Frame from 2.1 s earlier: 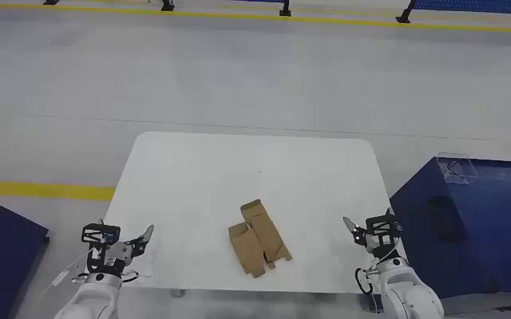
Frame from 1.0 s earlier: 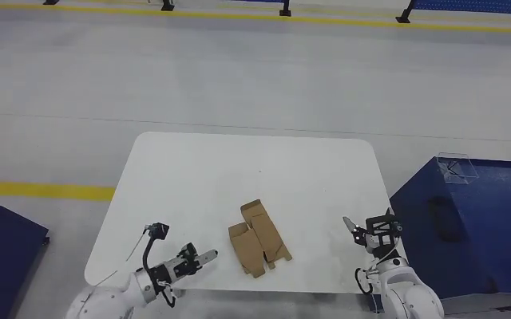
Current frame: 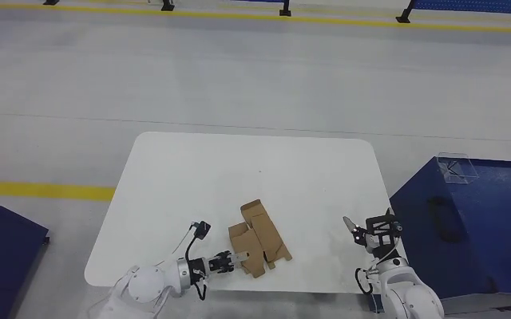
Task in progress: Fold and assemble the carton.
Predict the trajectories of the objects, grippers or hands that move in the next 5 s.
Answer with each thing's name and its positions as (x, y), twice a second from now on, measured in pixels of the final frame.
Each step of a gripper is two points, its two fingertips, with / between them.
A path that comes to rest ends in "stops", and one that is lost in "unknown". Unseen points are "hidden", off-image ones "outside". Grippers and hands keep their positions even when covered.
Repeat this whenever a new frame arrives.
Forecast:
brown cardboard carton: (259, 238) (262, 236) (271, 229) (288, 213) (281, 216) (263, 233) (275, 246) (275, 246) (290, 234) (288, 206) (280, 207)
robot's left gripper: (234, 260)/(247, 254) (242, 251)/(250, 246) (259, 233)/(260, 233) (270, 220)/(270, 220) (267, 219)/(267, 219) (244, 241)/(244, 241) (253, 253)/(253, 253) (247, 248)/(243, 248) (225, 239)/(208, 236) stops
robot's right gripper: (341, 219)/(388, 210) (341, 219)/(388, 210) (341, 219)/(388, 210) (341, 219)/(388, 210) (341, 218)/(388, 209) (330, 216)/(347, 220) (303, 241)/(298, 244) (293, 244)/(293, 244) (307, 234)/(307, 234) (320, 219)/(319, 218) (313, 223)/(312, 222)

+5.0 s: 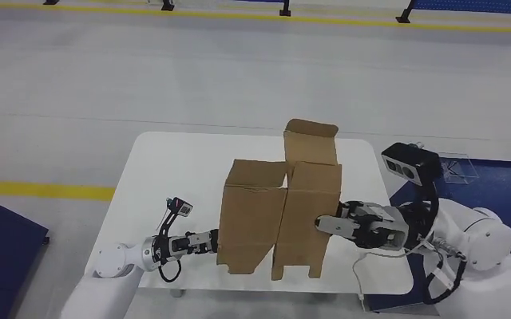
brown cardboard carton: (280, 207) (322, 166) (331, 150) (308, 163) (283, 192) (288, 216) (300, 208) (278, 223) (322, 189) (340, 137) (297, 171)
robot's right gripper: (313, 223)/(312, 222) (332, 186)/(332, 187) (327, 185)/(327, 186) (340, 170)/(339, 171) (315, 195)/(314, 194) (310, 224)/(309, 223) (316, 178)/(317, 177) (298, 232)/(298, 232) (357, 179)/(358, 178) (332, 167)/(332, 167) (326, 189)/(326, 189)

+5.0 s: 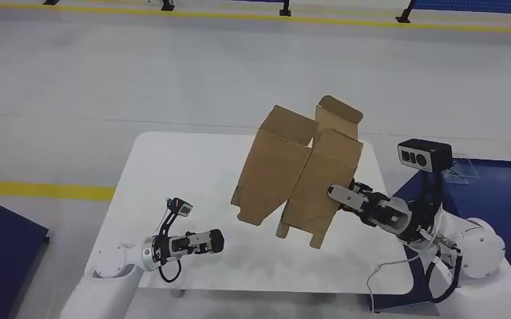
brown cardboard carton: (297, 171) (326, 160) (355, 150) (367, 138) (330, 158) (296, 183) (277, 205) (259, 226) (252, 235) (252, 235) (259, 241)
robot's left gripper: (225, 239)/(207, 235) (225, 239)/(207, 235) (225, 239)/(207, 235) (225, 239)/(207, 235) (225, 239)/(207, 235) (225, 239)/(207, 235) (225, 240)/(208, 236) (229, 237)/(203, 234) (241, 245)/(224, 243) (240, 239)/(240, 239) (245, 247)/(245, 247)
robot's right gripper: (326, 189)/(326, 189) (352, 164)/(351, 164) (366, 173)/(365, 175) (412, 139)/(412, 141) (334, 173)/(333, 174) (335, 172)/(335, 172) (335, 172)/(334, 172) (278, 224)/(278, 224) (270, 232)/(270, 232) (270, 229)/(271, 231) (307, 177)/(292, 216)

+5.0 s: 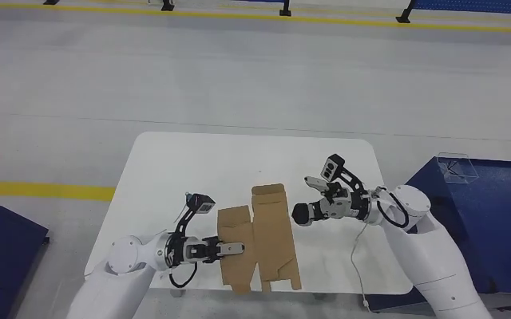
brown cardboard carton: (259, 241) (263, 248) (271, 222) (288, 207) (284, 208) (281, 214) (286, 218) (297, 213) (309, 204) (320, 195) (319, 191)
robot's left gripper: (245, 247)/(245, 247) (250, 255)/(250, 255) (240, 237)/(228, 244) (229, 222)/(214, 230) (221, 203)/(240, 243) (261, 227)/(282, 292) (287, 240)/(306, 311) (279, 238)/(298, 307) (263, 235)/(282, 299) (240, 210)/(275, 268) (227, 218)/(275, 268)
robot's right gripper: (307, 177)/(292, 216) (282, 192)/(277, 214) (287, 191)/(287, 191) (307, 181)/(307, 181) (302, 182)/(302, 183) (294, 183)/(294, 184) (278, 201)/(277, 201) (285, 197)/(285, 197) (308, 180)/(308, 181) (321, 163)/(320, 164) (318, 152)/(317, 152)

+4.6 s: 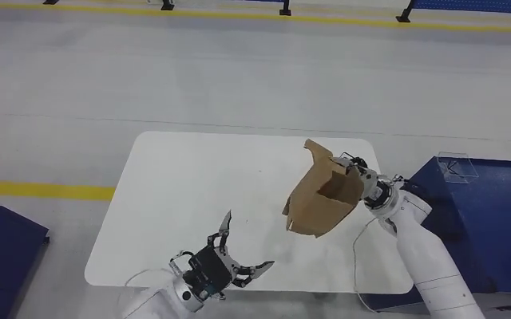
brown cardboard carton: (323, 194) (319, 191) (314, 189) (314, 192) (312, 195) (308, 198) (304, 200) (299, 201) (278, 203) (271, 208) (274, 215)
robot's left gripper: (232, 210)/(274, 265) (217, 212)/(268, 255) (218, 225)/(266, 239) (244, 208)/(291, 231) (252, 201)/(300, 223) (284, 197)/(293, 202) (294, 211)/(295, 211) (291, 208)/(292, 208) (252, 181)/(253, 181) (265, 191)/(265, 191) (266, 195)/(267, 195)
robot's right gripper: (326, 158)/(325, 158) (313, 154)/(312, 154) (300, 161)/(300, 161) (298, 162)/(298, 162) (293, 165)/(293, 166) (289, 168)/(289, 168) (296, 151)/(283, 196) (307, 144)/(288, 198) (354, 141)/(325, 198) (342, 146)/(310, 203) (346, 148)/(315, 202)

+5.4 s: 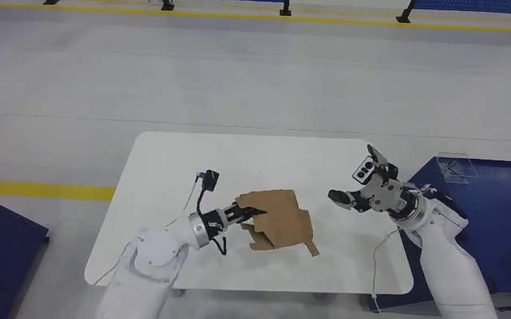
brown cardboard carton: (276, 221) (280, 231) (284, 223) (297, 217) (299, 223) (281, 246) (286, 233) (292, 220) (297, 210) stops
robot's left gripper: (265, 200)/(265, 200) (275, 216)/(275, 215) (276, 221)/(276, 220) (283, 222)/(283, 221) (286, 228)/(286, 227) (286, 229)/(286, 229) (281, 216)/(281, 216) (278, 215)/(278, 215) (283, 215)/(283, 215) (287, 220)/(287, 219) (287, 215)/(287, 214)
robot's right gripper: (371, 144)/(328, 197) (368, 161)/(324, 209) (371, 159)/(325, 204) (388, 155)/(340, 200) (351, 172)/(320, 217) (338, 185)/(306, 231) (365, 173)/(325, 214) (372, 172)/(332, 213) (381, 167)/(339, 208) (351, 172)/(318, 214) (333, 171)/(306, 217)

